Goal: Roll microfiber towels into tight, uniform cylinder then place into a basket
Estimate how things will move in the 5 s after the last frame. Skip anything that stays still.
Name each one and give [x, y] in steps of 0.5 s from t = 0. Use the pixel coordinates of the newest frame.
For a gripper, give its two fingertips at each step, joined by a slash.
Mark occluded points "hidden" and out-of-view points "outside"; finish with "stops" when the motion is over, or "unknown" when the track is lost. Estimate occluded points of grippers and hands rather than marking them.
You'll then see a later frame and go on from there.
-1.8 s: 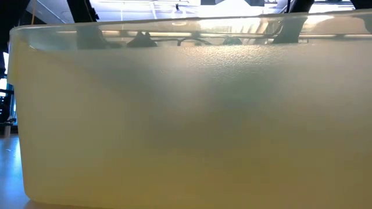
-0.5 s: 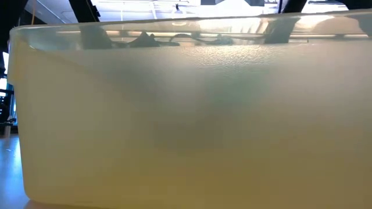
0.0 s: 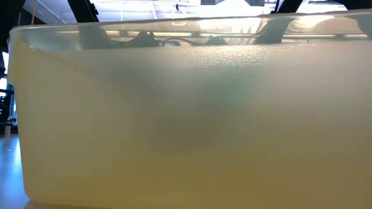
translucent plastic bin: [196, 113] [196, 113] [196, 113] [196, 113] [196, 113] [202, 100] [210, 78] [224, 120] [226, 118] stops
left gripper: [160, 119]/[174, 116] [160, 119]/[174, 116] [157, 116]/[171, 113] [144, 104]/[161, 99] [138, 92]/[157, 86] outside outside [153, 112]/[168, 106] [151, 107]/[166, 101] stops
right gripper: [201, 113]/[215, 116] [201, 113]/[215, 116] [201, 113]/[215, 116] [203, 113]/[217, 116] [209, 98]/[227, 100] outside outside [228, 118]/[245, 121] [217, 112]/[237, 114] [194, 124]/[217, 127] [185, 128]/[210, 131]

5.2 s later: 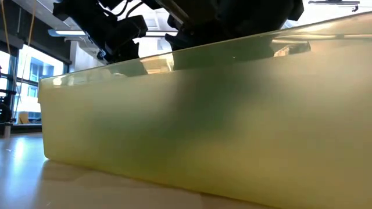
translucent plastic bin: [227, 117] [227, 117] [227, 117] [227, 117] [227, 117] [227, 117] [227, 117] [212, 113] [188, 106] stops
green microfiber towel: [158, 132] [150, 136] [152, 136] [155, 140] [152, 145] [152, 145] [152, 145] [149, 149] [164, 155] [192, 154] [192, 154]
left gripper: [150, 106]/[166, 100] [150, 106]/[166, 100] [150, 106]/[166, 100] [150, 106]/[166, 100] [150, 106]/[166, 100] [150, 106]/[166, 100] [147, 108]/[163, 102] [142, 110]/[160, 105] outside outside outside
right gripper: [183, 128]/[209, 131] [178, 133]/[207, 136] [179, 135]/[211, 138] [176, 120]/[218, 132] [197, 75]/[238, 91] [270, 34]/[279, 29] outside outside outside outside outside

